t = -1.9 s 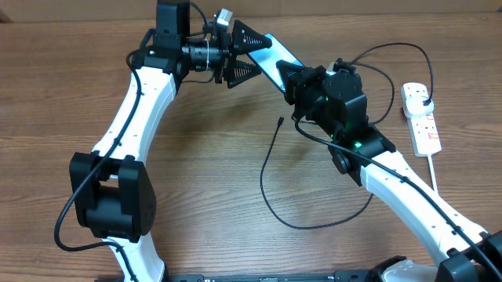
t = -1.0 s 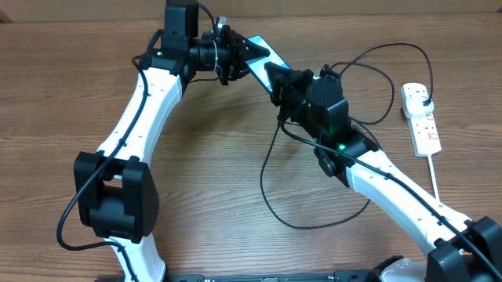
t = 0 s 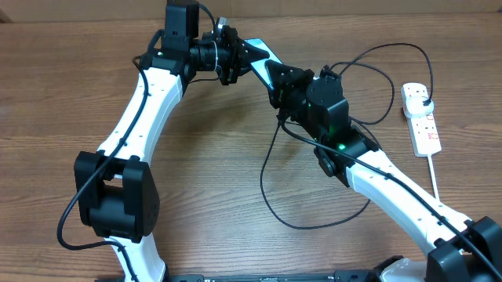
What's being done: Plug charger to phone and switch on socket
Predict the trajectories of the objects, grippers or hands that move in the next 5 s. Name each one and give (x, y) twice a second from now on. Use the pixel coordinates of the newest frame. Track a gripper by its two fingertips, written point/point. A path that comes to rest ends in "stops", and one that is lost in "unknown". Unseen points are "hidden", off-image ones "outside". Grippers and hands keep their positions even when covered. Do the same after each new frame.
blue-screen smartphone: (267, 68) (259, 70) (239, 82) (223, 89) stops
black charging cable plug: (280, 122) (280, 122) (280, 122) (280, 122) (280, 122) (280, 122) (280, 123) (278, 123) (275, 123) (276, 113) (282, 101)
robot's left gripper: (265, 55)/(265, 54) (259, 55)/(259, 54) (233, 76)/(233, 76) (222, 79)/(222, 79) (223, 80)/(223, 80) (223, 80)/(223, 80) (223, 80)/(223, 80) (223, 81)/(223, 80) (223, 81)/(223, 81) (223, 81)/(223, 81) (226, 78)/(226, 78)
robot's right gripper: (269, 65)/(268, 72) (271, 68)/(273, 83) (303, 84)/(312, 103) (297, 110)/(313, 122) (283, 114)/(295, 123) (278, 117)/(289, 125) (274, 125)/(280, 129) (273, 123)/(279, 127) (276, 126)/(276, 126) (277, 121)/(277, 121) (282, 111)/(282, 111)

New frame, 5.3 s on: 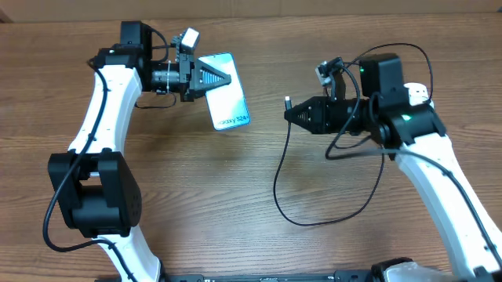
blue-screen smartphone: (225, 91) (231, 92) (237, 94) (242, 96) stops
black charging cable plug: (288, 104) (275, 117) (262, 129) (249, 142) stops
robot's left gripper: (230, 79)/(230, 79) (239, 80)/(239, 80) (239, 79)/(239, 79) (249, 83)/(249, 83) (249, 83)/(249, 83) stops
robot's right gripper: (287, 116)/(288, 116) (264, 149)/(264, 149) (251, 158)/(251, 158) (250, 153)/(250, 153) (249, 153)/(249, 153) (249, 152)/(249, 152) (249, 152)/(249, 152) (251, 151)/(251, 151) stops

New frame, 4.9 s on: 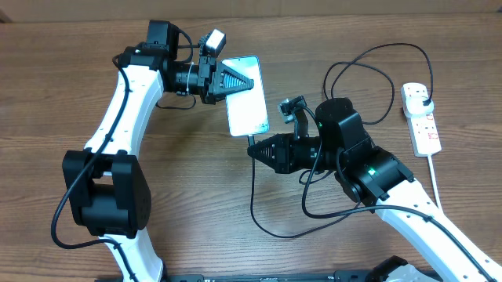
blue-screen smartphone: (246, 96) (246, 96) (245, 103) (231, 112) (225, 122) (220, 132) (219, 132) stops
black charging cable plug: (251, 141) (252, 141) (250, 144) (236, 153) (229, 158) (225, 164) (223, 164) stops
robot's left gripper: (253, 84)/(253, 84) (253, 84)/(253, 84) (250, 92)/(250, 92) (235, 104)/(235, 104) (227, 112)/(227, 112) (222, 124)/(223, 124) (220, 125)/(222, 124) (218, 127)/(221, 125) (215, 130)/(220, 127) (213, 131)/(223, 126) (209, 131)/(223, 125)
robot's right gripper: (252, 149)/(252, 149) (252, 149)/(254, 148) (254, 143)/(263, 142) (257, 150)/(269, 149) (262, 155)/(275, 156) stops

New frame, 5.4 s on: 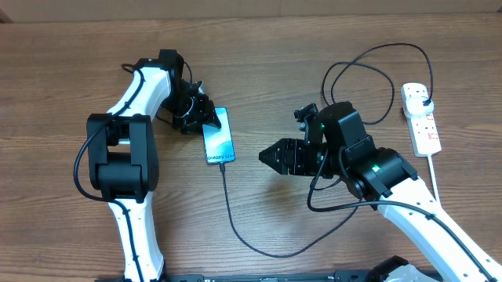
robot's left gripper: (204, 132)/(219, 127) (199, 133)/(212, 129) (181, 106)/(197, 102) (166, 94)/(187, 91) (167, 100)/(187, 96) (156, 95)/(196, 88) stops
robot's right gripper: (262, 157)/(278, 158) (262, 157)/(278, 158) (263, 159)/(279, 159) (264, 160)/(280, 159) (287, 156)/(303, 157) (339, 137)/(340, 138) (398, 125)/(398, 125) (434, 104)/(434, 104) (463, 100)/(463, 100) (459, 99)/(459, 99) (449, 108)/(449, 108)

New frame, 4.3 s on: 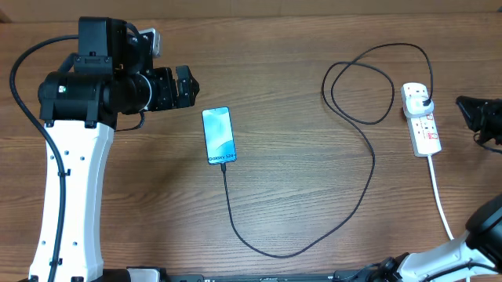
robot's right gripper: (460, 99)/(460, 99) (451, 105)/(451, 105) (444, 112)/(444, 112) (434, 116)/(434, 116) (430, 116)/(430, 116) (429, 116)/(429, 116) (427, 118)/(427, 118) (425, 118)/(425, 118) (458, 125)/(458, 125) (476, 68)/(476, 68) (386, 85)/(386, 85)

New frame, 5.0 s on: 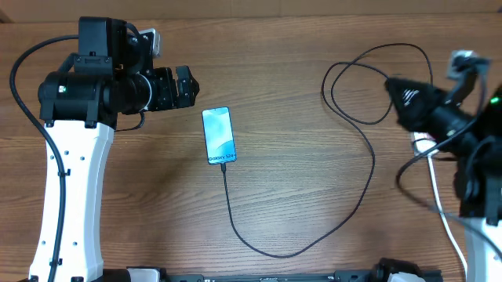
robot's right gripper: (386, 85)/(386, 85) (364, 107)/(390, 109) (347, 121)/(390, 123) (342, 122)/(384, 125) (348, 117)/(390, 116) (358, 136)/(401, 132) (355, 148)/(396, 143) (349, 159)/(388, 152) (347, 161)/(385, 155) stops

